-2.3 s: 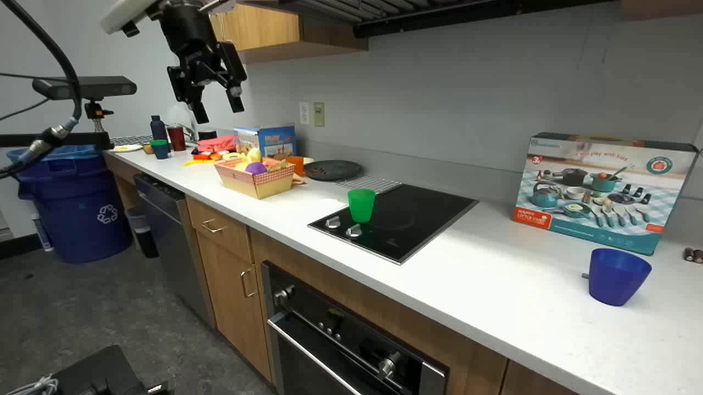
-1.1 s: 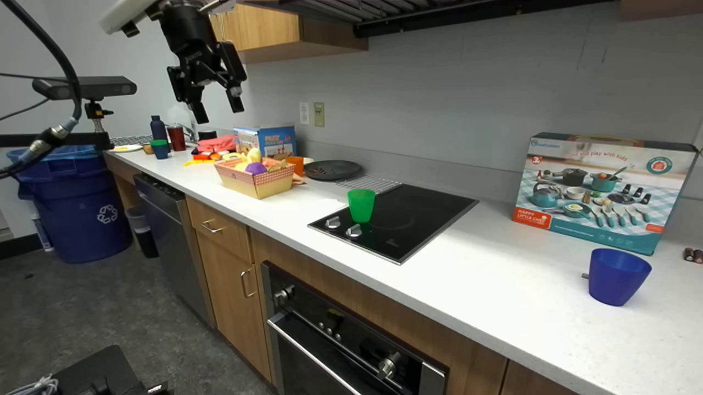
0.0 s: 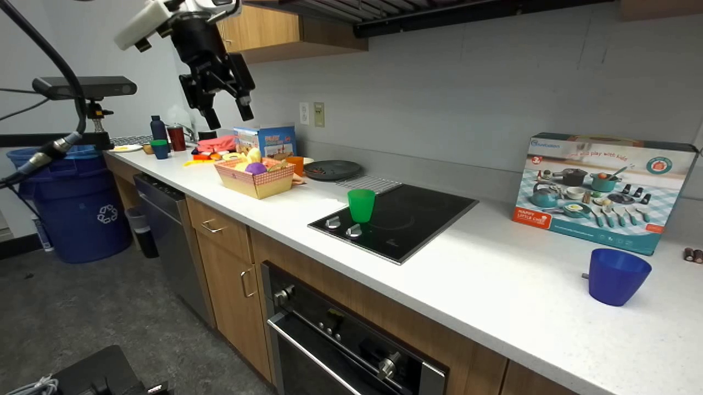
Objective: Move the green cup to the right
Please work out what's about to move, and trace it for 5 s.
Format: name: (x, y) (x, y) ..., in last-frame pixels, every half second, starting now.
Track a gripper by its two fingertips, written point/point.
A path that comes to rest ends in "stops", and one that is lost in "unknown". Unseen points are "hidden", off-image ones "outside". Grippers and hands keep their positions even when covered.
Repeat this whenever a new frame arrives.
gripper: (249, 118)/(219, 127) (264, 151)/(237, 156) (277, 174)/(251, 177) (278, 178)/(254, 180) (333, 192)/(309, 193) (382, 201)/(357, 203) (382, 211)/(362, 201) (377, 211)/(359, 201) (368, 201)/(353, 192) (376, 200)/(361, 191) (371, 194)/(356, 186)

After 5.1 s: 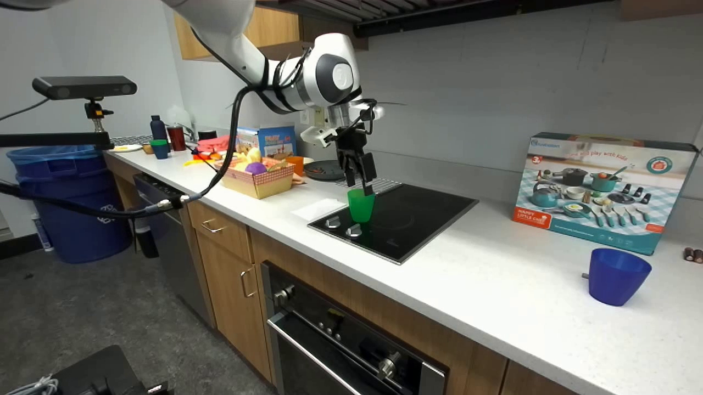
green plastic cup: (361, 205) (361, 205) (361, 205) (363, 204) (364, 204) (366, 203) (371, 206) (376, 208) (383, 212) (402, 224) (419, 235)
gripper: (369, 194)/(353, 186) (379, 195)/(359, 189) (385, 204)/(367, 197) (378, 202)/(362, 194) (375, 196)/(359, 187) (379, 204)/(365, 195) (384, 213)/(371, 205) (383, 215)/(379, 212) (390, 216)/(390, 216) (409, 229)/(408, 229) (429, 241)/(428, 241)

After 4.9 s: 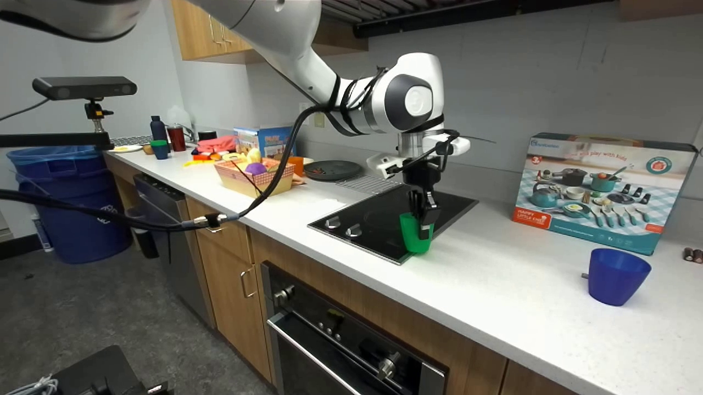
green plastic cup: (416, 233) (429, 243) (451, 252) (470, 252) (471, 239) (462, 242) (452, 245) (444, 247) stops
gripper: (425, 239)/(424, 238) (438, 250)/(437, 249) (467, 264)/(465, 263) (484, 263)/(483, 262) (480, 252)/(479, 251) (462, 256)/(462, 255) (452, 257)/(450, 254) (450, 256)/(441, 242) (452, 240)/(437, 223) (451, 223)/(436, 207) (434, 209)/(415, 197)

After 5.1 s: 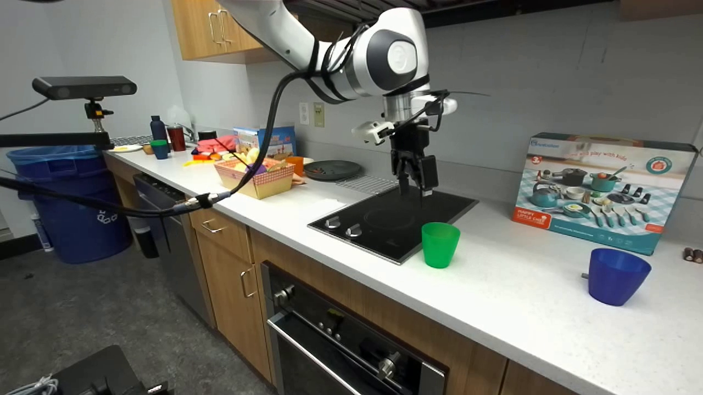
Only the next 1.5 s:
gripper: (426, 207)/(406, 196) (392, 211)/(373, 201) (367, 219)/(349, 209) (352, 215)/(333, 207)

